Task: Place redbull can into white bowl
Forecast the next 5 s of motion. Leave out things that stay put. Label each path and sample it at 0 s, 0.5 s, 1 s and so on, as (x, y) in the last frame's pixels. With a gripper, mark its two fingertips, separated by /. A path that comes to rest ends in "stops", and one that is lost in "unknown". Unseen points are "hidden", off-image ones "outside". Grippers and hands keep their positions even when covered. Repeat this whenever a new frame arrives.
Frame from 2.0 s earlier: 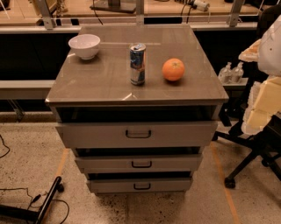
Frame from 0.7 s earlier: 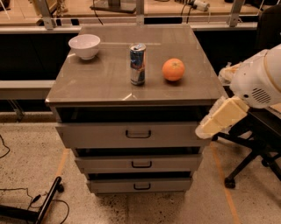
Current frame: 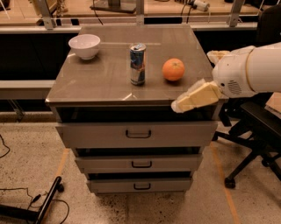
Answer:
robot gripper: (175, 107)/(209, 54) (174, 101)/(211, 48) (163, 92)/(203, 44) (148, 84)/(191, 42) (138, 79)/(184, 42) (127, 73)/(176, 43) (120, 70)/(169, 42) (118, 69)/(164, 43) (113, 67)/(159, 42) (114, 59)/(144, 43) (119, 53)/(137, 44)

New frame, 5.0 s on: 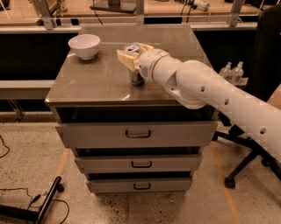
blue and silver Red Bull can: (134, 64) (133, 64) (130, 54) (122, 38) (105, 21) (79, 21) (67, 21) (68, 20) (71, 19) (75, 22) (80, 25)
robot gripper: (119, 53)/(137, 44) (118, 52)/(136, 45) (115, 40)/(133, 33) (105, 22)/(125, 16) (87, 1)/(107, 0) (60, 3)/(80, 0) (47, 3)/(65, 0) (48, 3)/(66, 0) (51, 3)/(68, 0) (57, 7)/(74, 3) (63, 10)/(80, 6)

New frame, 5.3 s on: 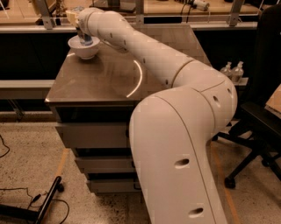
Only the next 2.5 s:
blue and silver Red Bull can: (83, 27) (83, 25) (83, 27) (84, 31) (84, 35) (84, 37)
robot gripper: (67, 12)/(83, 8) (68, 11)/(84, 7) (69, 13)/(85, 9) (70, 17)/(85, 13) (70, 21)/(86, 17) (70, 23)/(86, 20)

